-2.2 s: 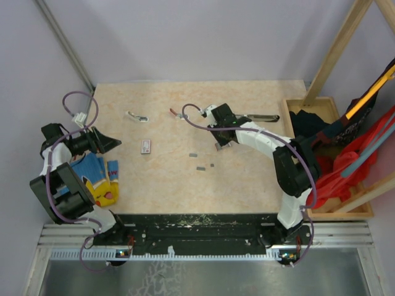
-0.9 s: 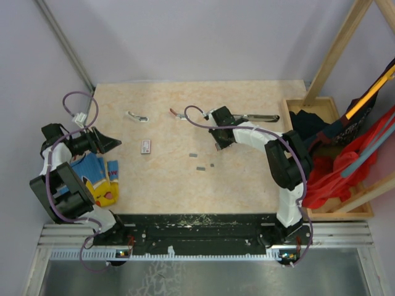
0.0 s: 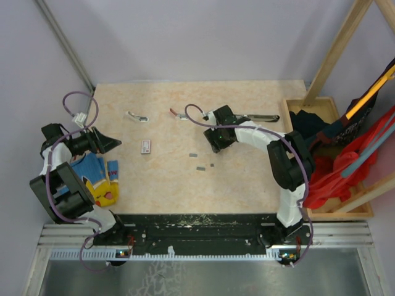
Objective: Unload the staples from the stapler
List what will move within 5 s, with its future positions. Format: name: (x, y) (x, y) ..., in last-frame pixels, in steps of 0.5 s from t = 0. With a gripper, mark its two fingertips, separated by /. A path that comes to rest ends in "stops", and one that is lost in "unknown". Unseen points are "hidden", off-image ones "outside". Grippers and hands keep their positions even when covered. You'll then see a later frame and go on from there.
robot's right gripper: (214, 150)/(224, 144) (214, 155)/(218, 146) (212, 168)/(213, 160) (212, 168)/(213, 160) (212, 166)/(212, 164) (212, 166)/(212, 163) (215, 154)/(215, 152) (222, 141)/(223, 139) (223, 144)/(225, 142) stops

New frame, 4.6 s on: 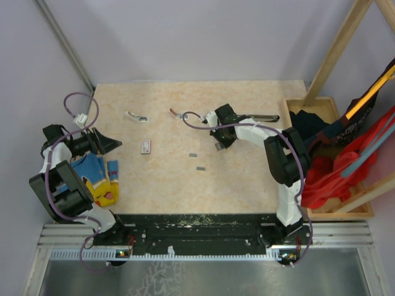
robot's right gripper: (224, 146)/(225, 144) (223, 146)/(225, 144) (222, 146)/(225, 143) (220, 143)/(225, 139) (216, 146)/(226, 138) (216, 150)/(227, 143) (219, 148)/(225, 144) (219, 148)/(227, 142) (210, 146)/(216, 137) (199, 166)/(202, 156) (200, 170)/(201, 162)

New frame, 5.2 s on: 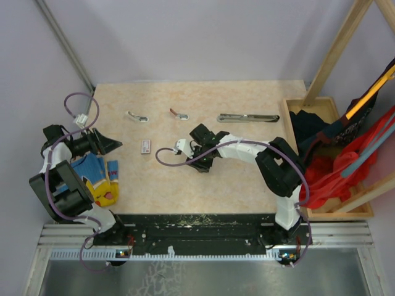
robot's right gripper: (200, 171)/(201, 165) (201, 171)/(202, 167) (201, 170)/(201, 168) (205, 160)/(206, 158) (217, 143)/(219, 141) (222, 142)/(224, 141) stops

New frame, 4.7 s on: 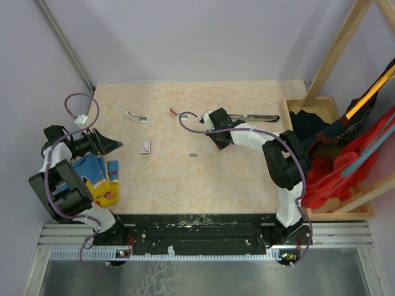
robot's right gripper: (220, 145)/(222, 143) (220, 145)/(222, 143) (220, 146)/(223, 144) (220, 146)/(223, 144) (220, 146)/(223, 145) (219, 147)/(222, 144) (218, 147)/(222, 143) (215, 144)/(222, 138) (210, 149)/(219, 139) (194, 156)/(198, 144) (193, 157)/(196, 149)

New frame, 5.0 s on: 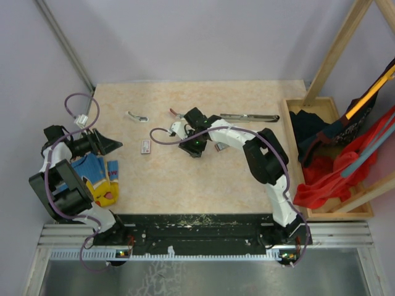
robot's right gripper: (193, 157)/(196, 149) (191, 158)/(193, 151) (191, 158)/(193, 153) (192, 156)/(193, 154) (196, 155)/(197, 152) (213, 140)/(215, 138) (223, 138)/(224, 137) (226, 141)/(228, 139) stops

